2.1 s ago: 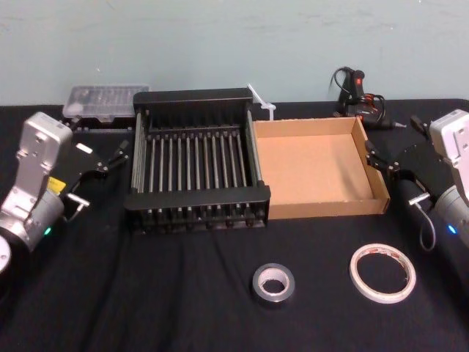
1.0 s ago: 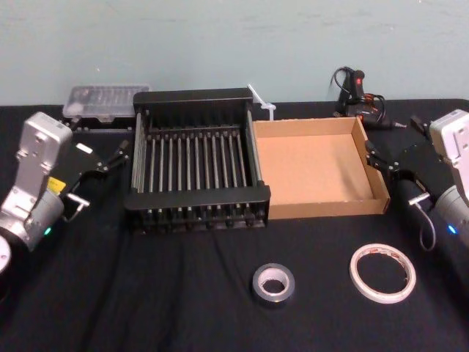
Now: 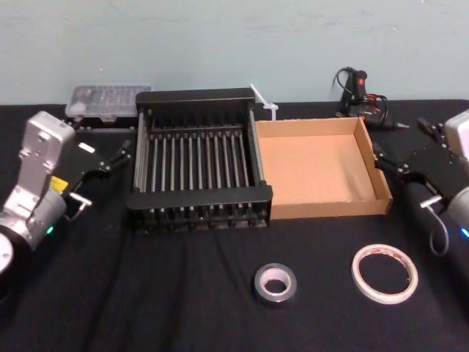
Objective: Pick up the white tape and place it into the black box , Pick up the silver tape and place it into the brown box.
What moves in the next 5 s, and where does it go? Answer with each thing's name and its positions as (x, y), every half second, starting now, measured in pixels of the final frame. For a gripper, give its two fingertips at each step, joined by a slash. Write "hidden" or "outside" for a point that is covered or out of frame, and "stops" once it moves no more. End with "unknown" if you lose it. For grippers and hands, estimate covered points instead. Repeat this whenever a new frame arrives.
robot's right gripper: (379, 145)/(422, 124) (396, 166)/(439, 145) (398, 213)/(438, 191) (396, 249)/(434, 226) (391, 262)/(428, 240) (388, 263)/(424, 243) (387, 264)/(423, 244) (385, 267)/(421, 247) (385, 267)/(421, 247) (385, 267)/(421, 247) (390, 263)/(415, 249)

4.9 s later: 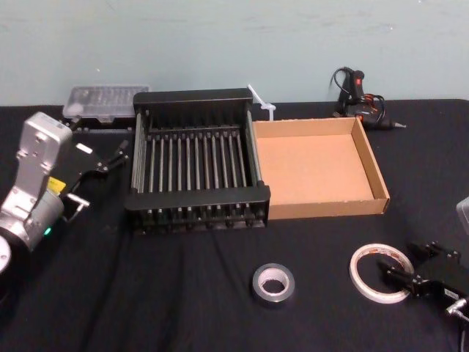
white tape roll: (383, 274) (383, 274) (383, 275) (383, 267) (381, 241) (370, 211) (341, 182) (307, 158) (268, 148) (244, 147) (232, 146)
robot's right gripper: (388, 264)/(416, 249) (398, 260)/(409, 254) (403, 259)/(407, 256) (404, 252)/(409, 250) (403, 223)/(407, 221) (392, 196)/(396, 194) (363, 164)/(367, 162) (324, 139)/(328, 136) (283, 128)/(286, 126) (258, 129)/(262, 126) (247, 127)/(251, 124)

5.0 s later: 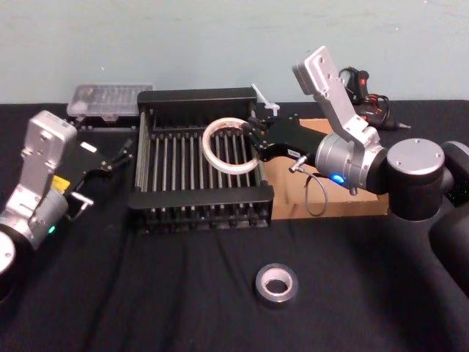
white tape roll: (232, 146) (232, 150) (224, 185) stops
robot's right gripper: (247, 127)/(251, 124) (247, 127)/(252, 124) (239, 132)/(257, 118) (233, 138)/(264, 113) (235, 137)/(267, 113) (258, 140)/(291, 117) (290, 187)/(321, 159) (292, 241)/(319, 210) (282, 269)/(308, 236) (279, 279)/(304, 246) (275, 283)/(299, 250)

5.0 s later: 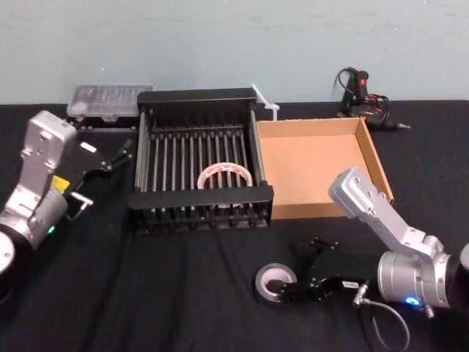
silver tape roll: (275, 285) (275, 285) (275, 285) (275, 285) (277, 285) (278, 283) (282, 275) (294, 239) (306, 204) (317, 174) (318, 167)
robot's right gripper: (275, 283)/(299, 250) (271, 282)/(295, 250) (271, 283)/(295, 252) (271, 283)/(295, 251) (275, 277)/(290, 257) (282, 270)/(287, 263) (283, 268)/(288, 261) (295, 244)/(300, 238) (316, 200)/(322, 195) (327, 165)/(335, 161) (331, 158)/(338, 155)

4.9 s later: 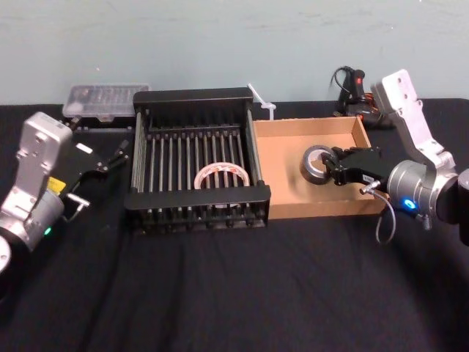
silver tape roll: (320, 165) (314, 175) (317, 177) stops
robot's right gripper: (331, 159)/(338, 155) (329, 159)/(339, 154) (319, 163)/(346, 151) (315, 165)/(351, 149) (325, 149)/(363, 134) (354, 139)/(398, 124) (374, 157)/(421, 144) stops

